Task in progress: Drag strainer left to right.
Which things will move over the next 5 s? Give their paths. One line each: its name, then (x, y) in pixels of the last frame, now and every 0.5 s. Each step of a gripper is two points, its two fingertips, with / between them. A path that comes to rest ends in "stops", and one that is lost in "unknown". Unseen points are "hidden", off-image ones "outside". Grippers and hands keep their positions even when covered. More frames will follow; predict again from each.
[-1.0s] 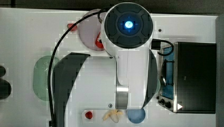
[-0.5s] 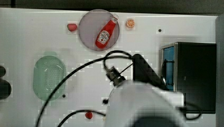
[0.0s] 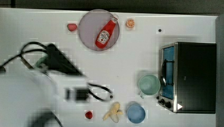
green oval strainer: (49, 78) (49, 78) (49, 78) (49, 78) (51, 79) (56, 78) (65, 76) (81, 76) (94, 75) (107, 74) (118, 75)
gripper: (82, 88)/(63, 67) (51, 87)/(41, 71) (47, 84)/(42, 67) (49, 80)/(49, 65) (64, 88)/(63, 74) (67, 84)/(67, 70) (76, 81)/(77, 67) (90, 81)/(92, 67) (102, 81)/(103, 67) (116, 79)/(118, 66) (129, 81)/(130, 67)

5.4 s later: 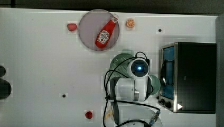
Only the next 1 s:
gripper: (133, 79)/(134, 66) (132, 79)/(127, 65) (135, 74)/(126, 53)

